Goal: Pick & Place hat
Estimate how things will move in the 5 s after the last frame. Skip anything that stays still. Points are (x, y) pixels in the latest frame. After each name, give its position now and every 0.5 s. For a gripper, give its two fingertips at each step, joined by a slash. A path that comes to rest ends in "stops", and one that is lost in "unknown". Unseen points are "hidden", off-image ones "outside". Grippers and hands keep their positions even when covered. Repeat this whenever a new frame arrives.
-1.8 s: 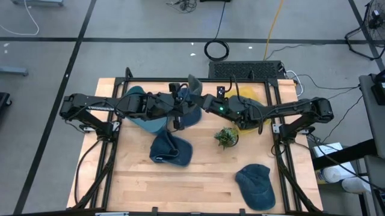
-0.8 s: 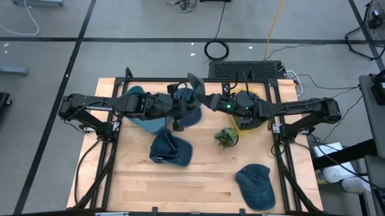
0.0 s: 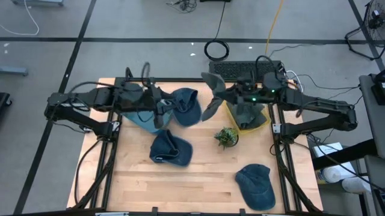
gray baseball cap: (214, 96) (223, 92) (236, 99) (242, 74) (246, 75) (249, 75) (249, 81) (245, 95) (245, 103) (245, 107) (244, 110)
robot's right gripper: (216, 93)/(216, 93) (227, 89)/(227, 88) (239, 78)/(239, 77) (247, 59)/(247, 59) (259, 48)/(259, 48) (262, 52)/(262, 52) (251, 66)/(251, 65) (245, 78)/(245, 78) (244, 88)/(244, 87) (247, 95)/(247, 95) (248, 110)/(248, 110)

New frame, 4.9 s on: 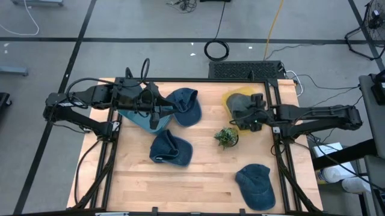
robot's right gripper: (246, 108)/(246, 108) (249, 120)/(249, 120) (250, 124)/(250, 123) (250, 127)/(249, 117) (252, 125)/(251, 116) (253, 133)/(253, 123) (249, 122)/(250, 112) (245, 122)/(246, 112) (249, 137)/(247, 126) (253, 162)/(250, 151) (259, 172)/(257, 160)

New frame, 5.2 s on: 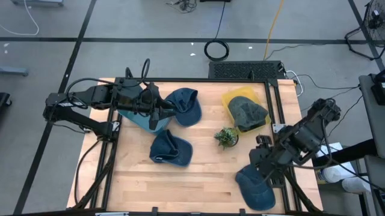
blue baseball cap: (256, 186) (256, 186) (256, 186) (256, 186) (256, 186) (257, 187) (259, 179) (251, 171) (240, 152) (233, 130) (230, 115)
robot's right gripper: (258, 174)/(256, 163) (260, 195)/(258, 183) (268, 193)/(264, 182) (267, 192)/(262, 182) (270, 193)/(264, 184) (271, 188)/(269, 185) (270, 182)/(270, 182) (265, 177)/(265, 177) (251, 162)/(251, 162) (240, 142)/(240, 142) (231, 129)/(231, 129)

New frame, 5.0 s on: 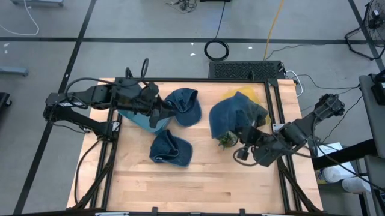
blue baseball cap: (230, 115) (214, 101) (213, 89) (211, 76) (202, 63) (196, 58) (185, 64) (186, 62) (171, 61) (167, 66) (173, 68)
robot's left gripper: (175, 107)/(177, 112) (180, 100)/(180, 105) (180, 92)/(179, 98) (178, 82)/(179, 92) (176, 76)/(180, 90) (172, 66)/(178, 82) (179, 72)/(184, 87) (181, 79)/(182, 81) (165, 73)/(165, 74) (156, 72)/(155, 72) (160, 70)/(159, 70)
robot's right gripper: (231, 129)/(231, 129) (216, 117)/(216, 117) (210, 100)/(210, 100) (209, 93)/(209, 93) (199, 76)/(199, 76) (192, 75)/(192, 75) (183, 83)/(183, 83) (187, 80)/(187, 80) (189, 93)/(192, 85) (195, 108)/(197, 95) (194, 104)/(197, 92)

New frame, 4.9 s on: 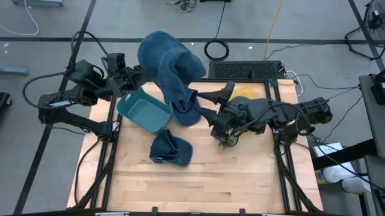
blue baseball cap: (171, 67) (182, 69) (186, 75) (189, 80) (190, 83) (191, 83) (202, 90) (198, 97) (193, 104) (185, 110) (178, 111)
robot's left gripper: (156, 68)/(156, 69) (168, 71)/(168, 71) (172, 79)/(171, 79) (176, 80)/(176, 80) (179, 85)/(179, 85) (179, 83)/(178, 83) (179, 81)/(179, 82) (179, 79)/(180, 92) (177, 84)/(180, 98) (176, 93)/(181, 103) (174, 100)/(180, 109)
robot's right gripper: (195, 106)/(198, 94) (192, 105)/(195, 94) (192, 97)/(196, 89) (202, 96)/(202, 95) (216, 88)/(217, 88) (220, 83)/(220, 82) (226, 80)/(226, 79) (224, 81)/(224, 81) (202, 88)/(202, 88) (186, 98)/(185, 98) (179, 97)/(179, 97)

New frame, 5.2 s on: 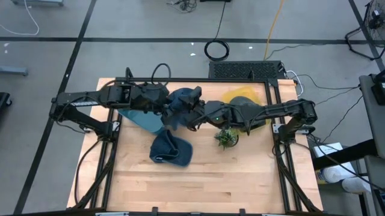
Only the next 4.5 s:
blue baseball cap: (177, 110) (177, 109) (166, 102) (154, 95) (143, 89) (141, 98) (142, 105) (142, 110) stops
robot's left gripper: (174, 101)/(180, 110) (175, 106)/(175, 106) (169, 98)/(169, 98) (155, 90)/(155, 90) (140, 86)/(140, 86) (139, 95)/(139, 95) (140, 103)/(140, 103) (140, 112)/(141, 112) (139, 109)/(145, 113) (136, 107)/(146, 113)
robot's right gripper: (179, 97)/(179, 97) (179, 98)/(179, 97) (184, 97)/(186, 92) (195, 108)/(197, 100) (207, 104)/(206, 96) stops

